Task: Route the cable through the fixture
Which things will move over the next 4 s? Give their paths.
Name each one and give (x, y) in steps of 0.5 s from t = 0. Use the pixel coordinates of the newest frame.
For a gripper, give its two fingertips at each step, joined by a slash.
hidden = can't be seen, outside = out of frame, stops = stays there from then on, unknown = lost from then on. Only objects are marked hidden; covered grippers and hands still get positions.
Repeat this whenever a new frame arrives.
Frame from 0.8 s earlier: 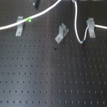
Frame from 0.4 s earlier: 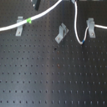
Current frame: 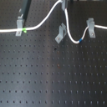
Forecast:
white cable: (57, 24) (57, 29) (57, 31) (55, 28) (54, 26) (53, 23) (54, 23) (55, 23) (56, 23)
robot gripper: (64, 11)/(66, 9) (62, 21)/(64, 20) (62, 27)/(64, 25) (57, 22)/(59, 20) (55, 18)/(57, 16) (54, 13)/(56, 11) (56, 12)/(58, 10) (58, 12)/(60, 10) (60, 12)/(62, 10)

